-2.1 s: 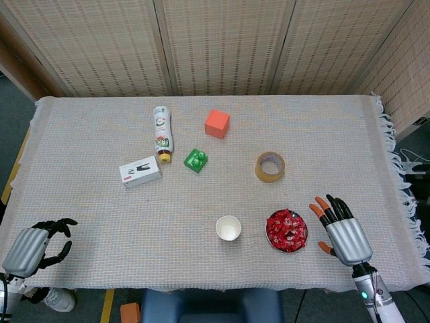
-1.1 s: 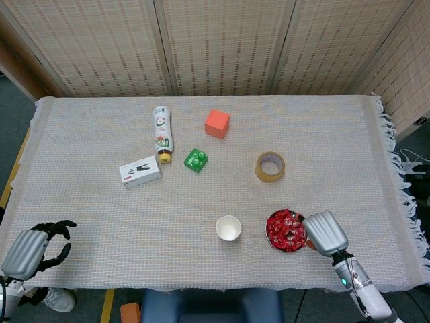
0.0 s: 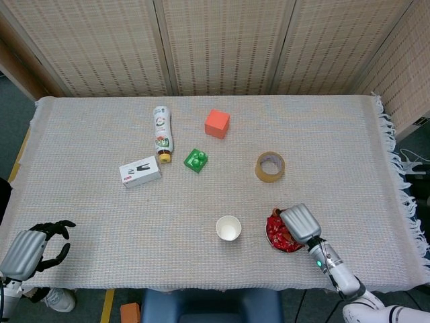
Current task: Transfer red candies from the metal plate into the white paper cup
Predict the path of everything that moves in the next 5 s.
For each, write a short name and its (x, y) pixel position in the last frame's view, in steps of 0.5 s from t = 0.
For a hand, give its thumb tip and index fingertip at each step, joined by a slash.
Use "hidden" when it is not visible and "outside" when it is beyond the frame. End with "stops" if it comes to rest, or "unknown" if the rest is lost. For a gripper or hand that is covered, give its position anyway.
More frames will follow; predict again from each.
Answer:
red wrapped candy: hidden (286, 221) (290, 222) (283, 224) (254, 224) (229, 226) (223, 229) stops
right robot hand: (284, 234)/(275, 214) (287, 231)/(283, 217) (292, 229)/(289, 219) (284, 229)/(282, 219) (255, 228)/(252, 220) (231, 229)/(228, 222) (229, 233)/(219, 218) (249, 233)/(233, 207) (274, 228)/(264, 205) (286, 227)/(279, 209) (286, 226)/(284, 215)

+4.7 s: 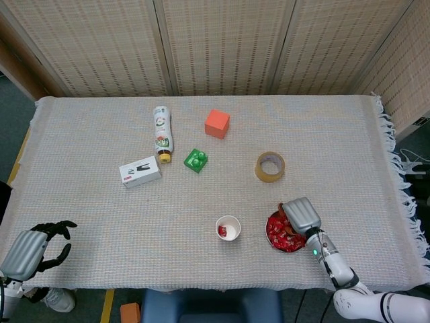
red wrapped candy: (284, 217) (285, 220) (277, 219) (246, 226) (229, 230) (223, 230) (221, 229) (227, 230) stops
right robot hand: (286, 227)/(282, 213) (287, 225)/(285, 217) (279, 223)/(278, 216) (248, 230)/(246, 223) (230, 234)/(227, 227) (224, 235)/(221, 227) (221, 233)/(219, 225) (225, 235)/(217, 222) (254, 234)/(243, 214) (280, 236)/(269, 210) (291, 236)/(281, 212)

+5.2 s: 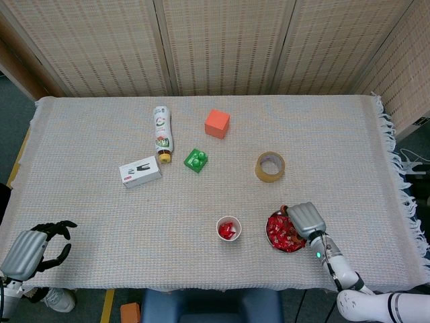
red wrapped candy: (291, 225) (291, 225) (291, 226) (292, 227) (294, 228) (293, 228) (292, 229) (280, 228) (251, 229) (237, 229) (233, 228)
right robot hand: (293, 236)/(283, 213) (292, 233)/(285, 217) (291, 233)/(286, 220) (291, 231)/(288, 222) (293, 231)/(291, 223) (292, 232)/(290, 223) (290, 232)/(289, 225) (276, 230)/(275, 225) (246, 233)/(245, 228) (234, 233)/(232, 227) (245, 233)/(239, 219)

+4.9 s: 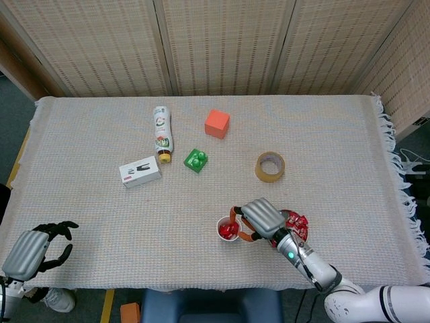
red wrapped candy: hidden (282, 231) (282, 231) (282, 231) (283, 233) (268, 231) (250, 230) (236, 229) (229, 228) stops
right robot hand: (239, 233)/(232, 221) (272, 231)/(263, 210) (282, 237)/(273, 214) (287, 239)/(282, 221) (287, 237)/(286, 229) (271, 235)/(273, 230) (252, 233)/(255, 229) (239, 233)/(240, 227) (245, 235)/(234, 216) (265, 237)/(256, 218) (280, 239)/(273, 223)

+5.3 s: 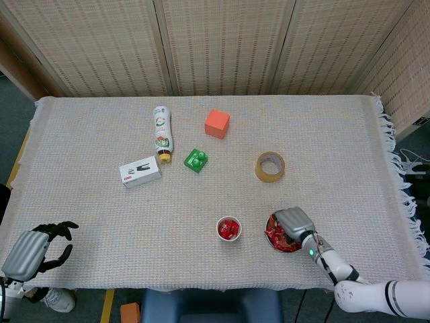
red wrapped candy: (272, 233) (275, 235) (277, 233) (276, 233) (277, 232) (279, 231) (269, 229) (245, 225) (236, 226) (232, 228) (231, 229)
right robot hand: (280, 241)/(272, 225) (284, 242)/(279, 230) (284, 239)/(283, 231) (282, 240)/(281, 231) (282, 239)/(281, 232) (284, 238)/(284, 233) (273, 235)/(274, 231) (251, 231)/(250, 226) (242, 230)/(239, 224) (237, 231)/(231, 224) (270, 240)/(261, 225)

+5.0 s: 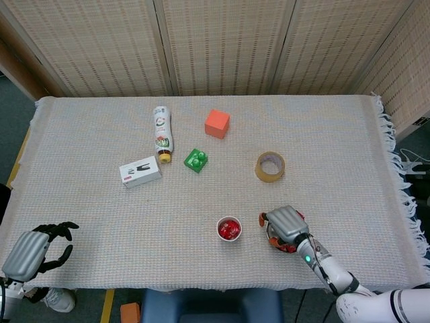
red wrapped candy: (278, 242) (278, 242) (278, 242) (278, 243) (279, 243) (279, 243) (278, 242) (277, 240) (278, 239) (278, 238) (270, 236)
right robot hand: (270, 240)/(261, 225) (280, 246)/(274, 232) (284, 248)/(277, 234) (285, 249)/(278, 235) (285, 250)/(279, 237) (286, 249)/(282, 238) (284, 249)/(281, 238) (283, 247)/(281, 238) (283, 245)/(283, 238) (282, 244)/(283, 239) (275, 241)/(275, 236)

